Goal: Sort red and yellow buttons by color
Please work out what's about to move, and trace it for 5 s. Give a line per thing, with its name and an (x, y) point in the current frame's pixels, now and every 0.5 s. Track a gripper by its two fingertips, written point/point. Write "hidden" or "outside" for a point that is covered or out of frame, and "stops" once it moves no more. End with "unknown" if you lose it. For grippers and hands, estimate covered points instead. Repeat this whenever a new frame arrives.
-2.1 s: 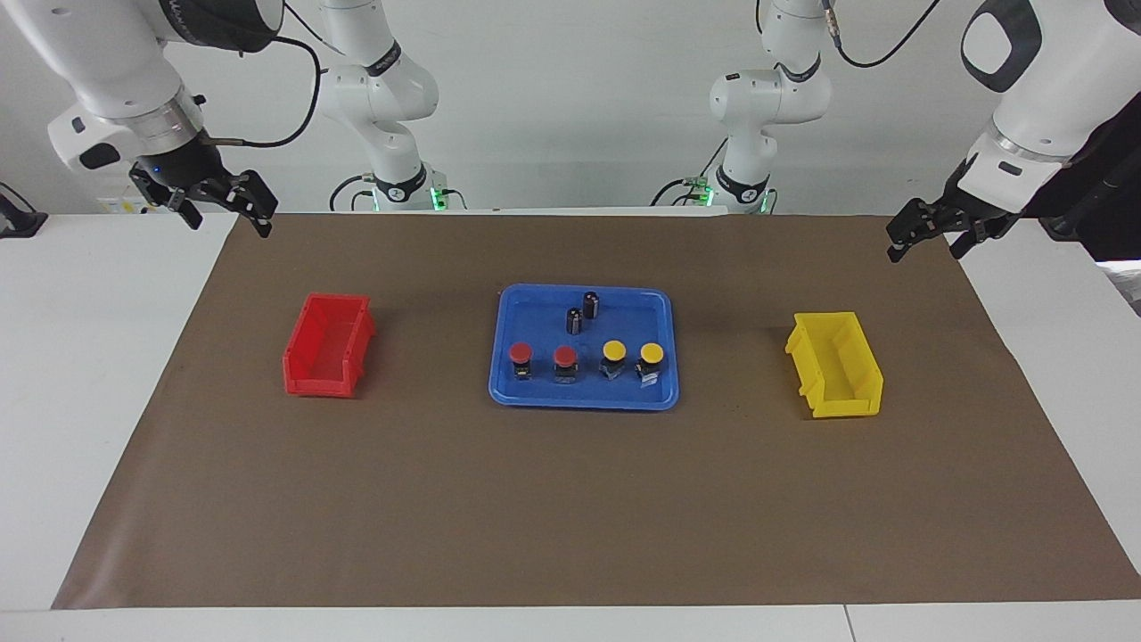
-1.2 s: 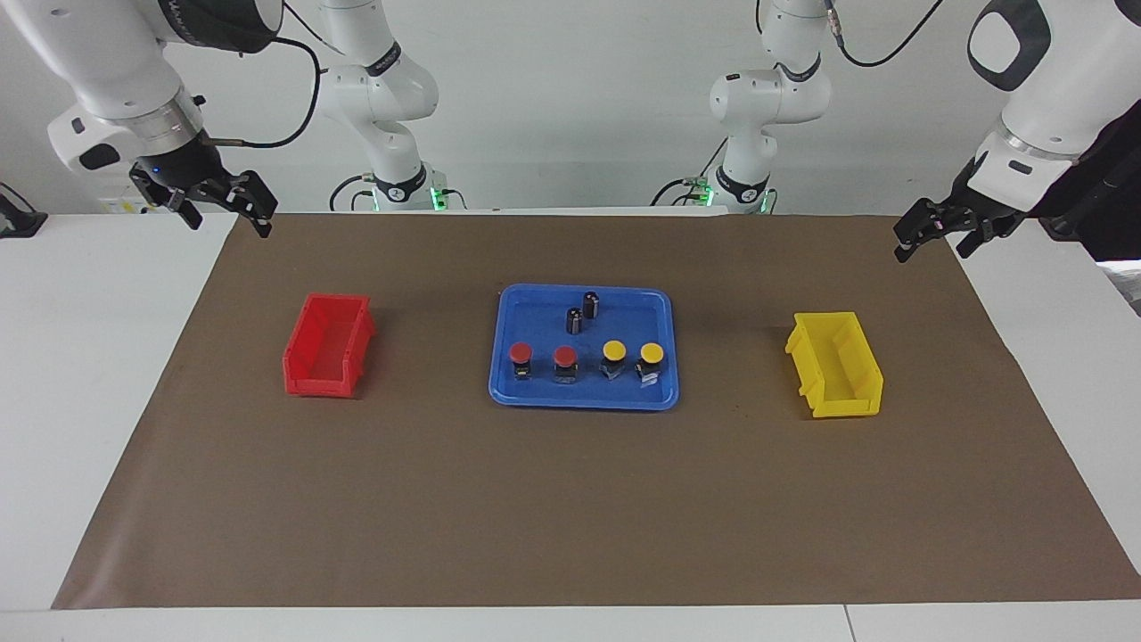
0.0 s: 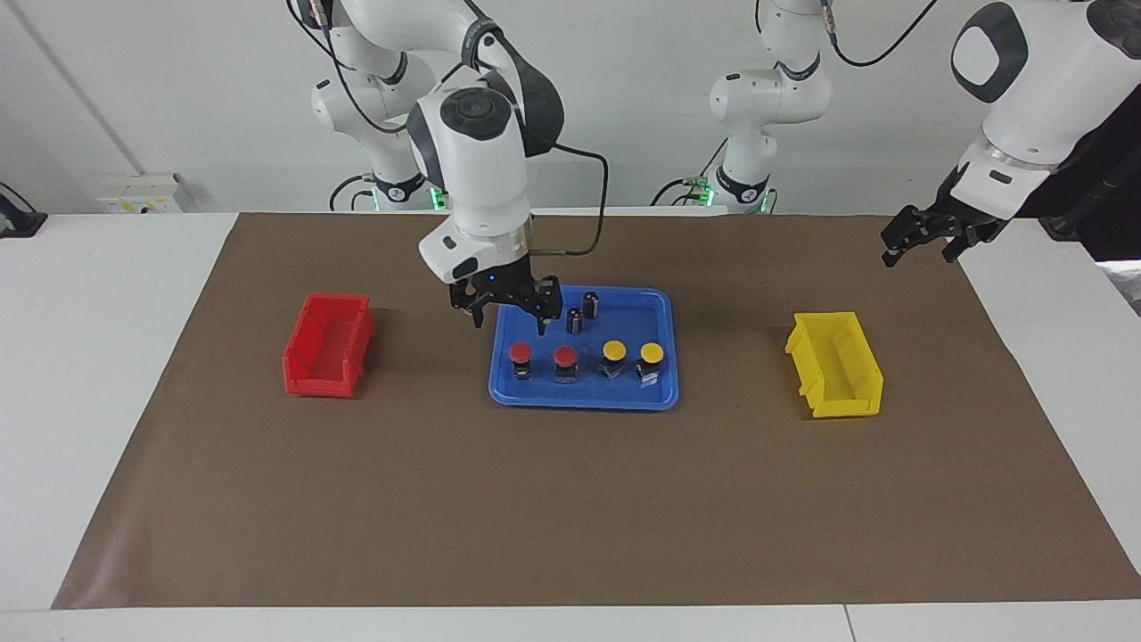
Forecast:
red push button: (521, 360) (521, 360) (521, 360) (521, 360) (521, 360) (521, 360) (519, 361) (481, 357) (345, 316) (300, 314) (319, 322)
robot's left gripper: (892, 262)/(948, 257) (892, 260)/(947, 255) (896, 260)/(950, 254) (897, 261)/(951, 255) (895, 260)/(950, 254) (899, 263)/(954, 257) (883, 265)/(939, 261) (870, 273)/(926, 268) (696, 312)/(749, 309) (642, 353)/(680, 346) (639, 352)/(674, 345)
robot's right gripper: (482, 325)/(539, 332) (483, 337)/(535, 342) (492, 357)/(542, 360) (494, 360)/(542, 363) (495, 360)/(537, 363) (496, 360)/(535, 363) (509, 359)/(533, 360) (481, 360)/(500, 361) (317, 306)/(338, 306) (298, 316)/(317, 315) (314, 323)/(332, 322)

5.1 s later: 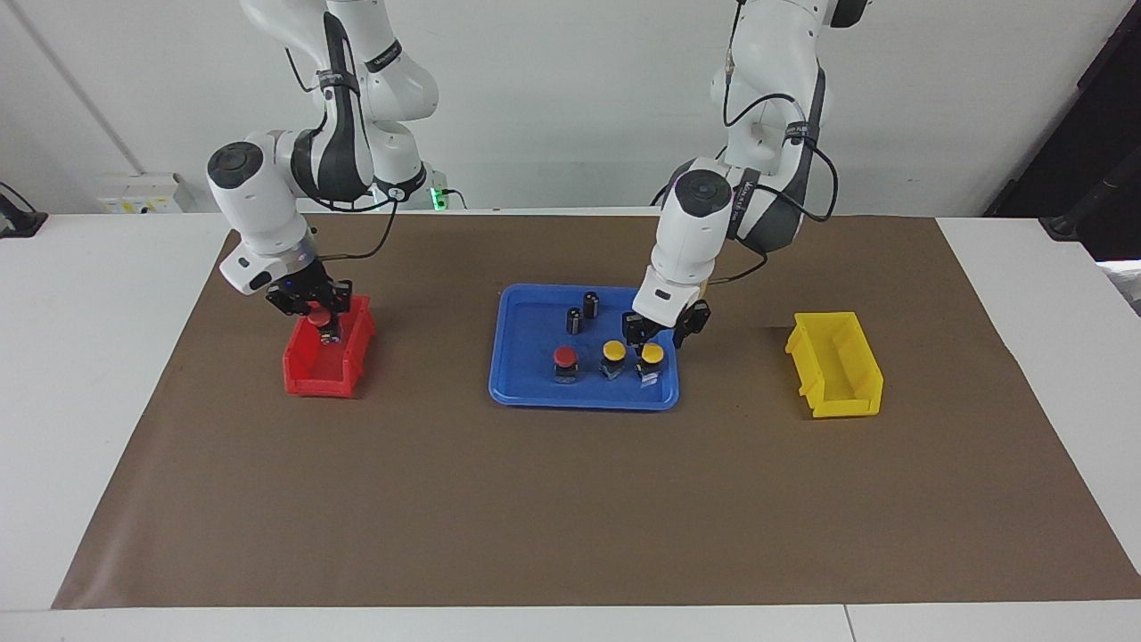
red push button: (565, 364) (565, 364) (565, 364) (565, 364) (565, 364) (565, 364) (565, 364) (565, 364) (565, 364) (565, 364) (506, 357)
yellow push button: (651, 362) (652, 364) (656, 350) (740, 322) (842, 314) (854, 326) (834, 338) stops
robot's left gripper: (638, 353)/(673, 346) (639, 355)/(665, 349) (645, 345)/(665, 340) (740, 313)/(762, 307) (850, 299)/(873, 297) (854, 316)/(876, 314) (832, 329)/(853, 328) (827, 340)/(848, 339) (824, 339)/(855, 338) (813, 326)/(864, 327) (707, 334)/(757, 330)
robot's right gripper: (318, 324)/(336, 323) (324, 326)/(342, 325) (318, 325)/(347, 324) (305, 317)/(336, 315) (376, 313)/(417, 313) (527, 359)/(573, 363) (552, 368)/(591, 370) (547, 365)/(585, 367) (546, 363)/(582, 365) (553, 364)/(575, 366) (530, 364)/(554, 366)

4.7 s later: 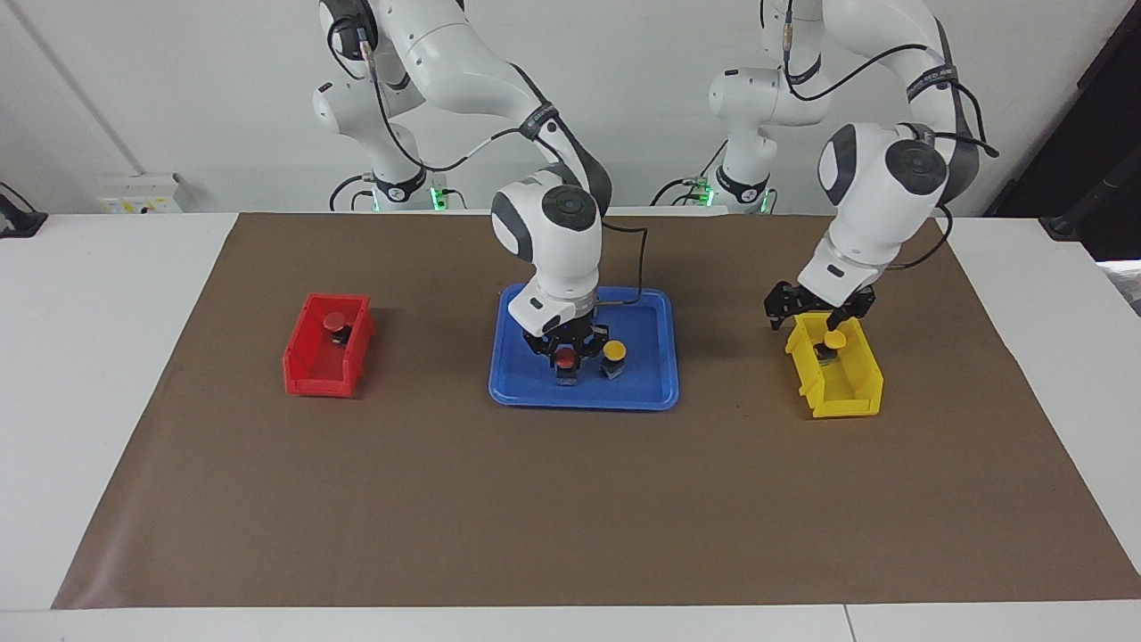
red push button: (567, 367) (458, 349) (311, 358) (309, 351) (314, 348) (320, 354) stops
yellow push button: (613, 358) (613, 358) (613, 358) (613, 358) (613, 359) (638, 346) (737, 336) (851, 350) (857, 364) (862, 379) (845, 382)
robot's left gripper: (778, 326)/(829, 327) (665, 336)/(715, 332) (606, 351)/(653, 344) (596, 352)/(640, 344) (597, 361)/(634, 354) (606, 352)/(627, 347) (742, 335)/(764, 329) (851, 346)/(876, 343) (854, 361)/(879, 361) (854, 377)/(878, 379) (837, 380)/(861, 383)
robot's right gripper: (553, 365)/(576, 366) (450, 347)/(475, 349) (290, 355)/(316, 356) (290, 346)/(314, 347) (296, 344)/(320, 345) (304, 350)/(327, 350) (307, 353)/(330, 354) (306, 353)/(332, 354) (299, 351)/(331, 352) (245, 309)/(296, 311) (197, 231)/(263, 235)

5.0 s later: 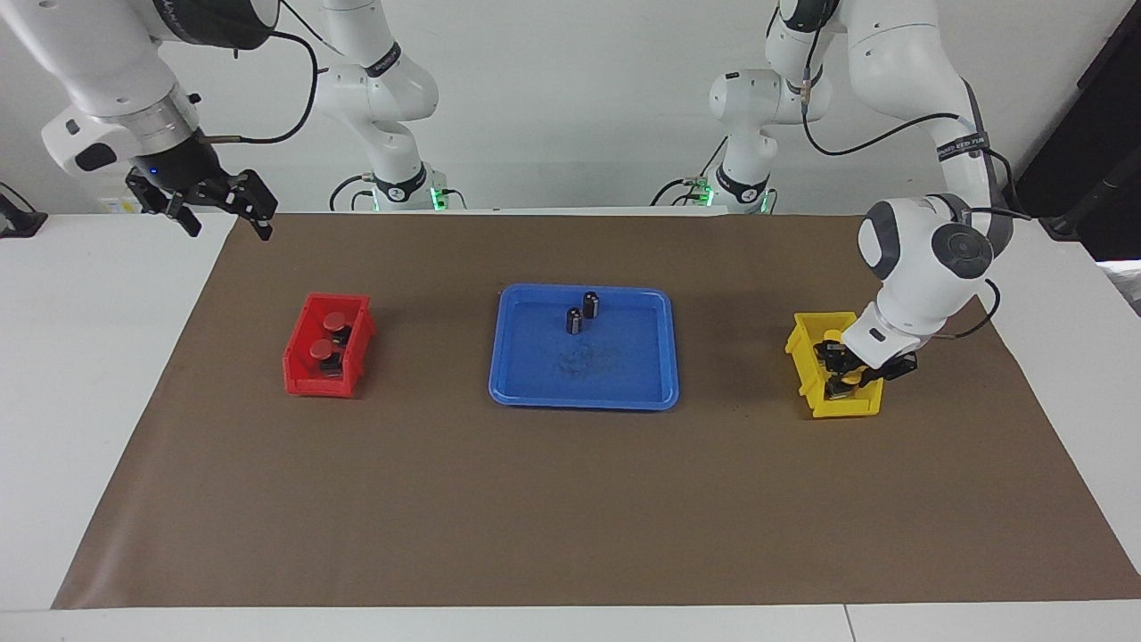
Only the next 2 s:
robot's left gripper: (837, 380)/(861, 383) (832, 378)/(862, 382) (835, 372)/(869, 377) (864, 315)/(924, 321) (876, 242)/(938, 249)

